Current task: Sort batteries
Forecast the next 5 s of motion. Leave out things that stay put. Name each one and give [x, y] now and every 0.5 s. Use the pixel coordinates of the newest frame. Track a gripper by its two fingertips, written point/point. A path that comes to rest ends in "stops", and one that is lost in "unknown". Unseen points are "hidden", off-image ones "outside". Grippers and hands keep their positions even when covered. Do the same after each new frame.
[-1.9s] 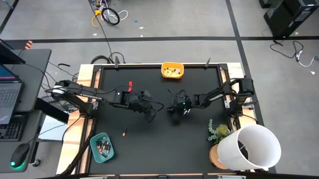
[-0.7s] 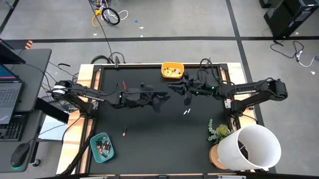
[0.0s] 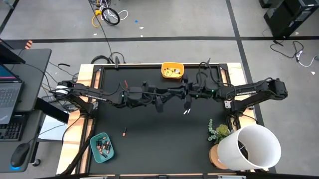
black and copper battery: [168, 89] [168, 91] [169, 91] [161, 94] [152, 98] [122, 125] hidden hidden hidden [108, 152] [108, 152]
left gripper: [175, 95]/[171, 89] [174, 94]/[170, 89] [172, 93]/[170, 90] [164, 97]/[162, 94] [156, 102]/[154, 98] [116, 138]/[119, 135] [105, 153]/[109, 151] [104, 153]/[108, 151] [104, 154]/[111, 150] [119, 131]/[124, 125] [123, 133]/[129, 127]
right gripper: [167, 91]/[168, 88] [167, 92]/[168, 89] [168, 93]/[168, 88] [170, 88]/[171, 82] [173, 83]/[173, 77] [174, 84]/[175, 78] [173, 85]/[175, 80] [173, 84]/[175, 80] [175, 93]/[175, 88] [188, 112]/[185, 107] [188, 115]/[183, 110]

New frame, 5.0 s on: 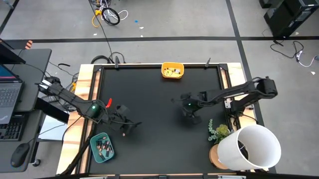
small silver battery: hidden hidden hidden [203, 116] hidden hidden hidden hidden hidden hidden [180, 97]
left gripper: [123, 133]/[129, 127] [123, 133]/[129, 127] [126, 129]/[132, 123] [129, 125]/[134, 119] [136, 120]/[140, 114] [144, 116]/[147, 109] [150, 112]/[153, 105] [148, 113]/[151, 106] [148, 113]/[151, 106] [150, 110]/[153, 103] [156, 106]/[158, 101]
right gripper: [188, 115]/[183, 110] [188, 115]/[184, 111] [179, 111]/[176, 107] [170, 106]/[169, 104] [180, 108]/[178, 105] [194, 112]/[191, 108] [205, 115]/[201, 111] [205, 116]/[200, 114] [202, 115]/[199, 113] [194, 109]/[191, 107] [182, 100]/[181, 97]

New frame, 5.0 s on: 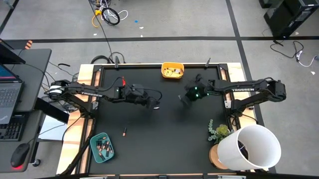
small silver battery: [180, 97] [169, 76] hidden hidden [167, 73] [167, 73] [167, 73] [167, 73] [167, 73] [167, 73] hidden
left gripper: [156, 106]/[158, 101] [159, 102]/[160, 97] [159, 102]/[161, 97] [159, 99]/[160, 95] [155, 105]/[157, 100] [150, 109]/[152, 102] [154, 110]/[155, 104] [154, 111]/[155, 105] [154, 110]/[155, 107] [154, 108]/[155, 105] [159, 97]/[160, 94]
right gripper: [182, 100]/[181, 97] [169, 79]/[168, 76] [167, 73]/[166, 70] [169, 75]/[166, 70] [172, 70]/[171, 64] [171, 79]/[172, 75] [169, 86]/[170, 82] [169, 88]/[170, 85] [172, 86]/[173, 83] [174, 78]/[175, 76] [177, 77]/[178, 75]

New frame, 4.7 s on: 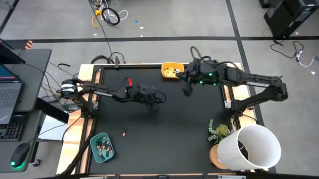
left gripper: [155, 107]/[155, 104] [162, 91]/[163, 88] [170, 75]/[171, 72] [170, 74]/[171, 70] [169, 74]/[171, 69] [156, 89]/[159, 85] [141, 109]/[145, 105] [125, 129]/[130, 126] [122, 132]/[128, 131] [122, 132]/[127, 132] [118, 136]/[122, 136]
right gripper: [175, 76]/[176, 73] [178, 79]/[179, 76] [180, 82]/[181, 80] [182, 78]/[183, 76] [184, 74]/[185, 72] [180, 76]/[181, 74] [176, 80]/[177, 78] [171, 84]/[172, 82] stops

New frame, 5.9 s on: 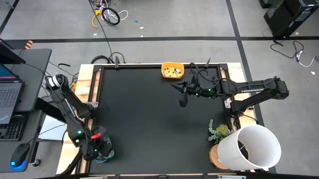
left gripper: [103, 150]/[107, 149] [101, 149]/[105, 148] [104, 148]/[111, 146] [117, 136]/[123, 131] [115, 118]/[118, 113] [113, 99]/[113, 95] [112, 91]/[110, 88] [111, 91]/[109, 88] [110, 89]/[108, 86] [110, 88]/[108, 84] [115, 90]/[113, 89]
right gripper: [170, 85]/[171, 83] [170, 84]/[171, 82] [172, 80]/[173, 78] [181, 70]/[182, 68] [187, 69]/[188, 67] [193, 68]/[194, 66] [196, 71]/[197, 69] [199, 76]/[200, 74] [199, 76]/[200, 74] [199, 77]/[200, 75] [205, 81]/[206, 79]

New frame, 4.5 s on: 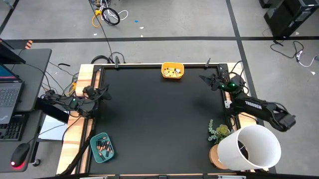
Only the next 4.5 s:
left gripper: [110, 88]/[108, 84] [115, 90]/[113, 89] [113, 88]/[111, 87] [110, 86]/[108, 84] stops
right gripper: [199, 77]/[200, 75] [205, 81]/[206, 79] [203, 88]/[204, 86] [200, 96]/[201, 94] [200, 103]/[201, 101] stops

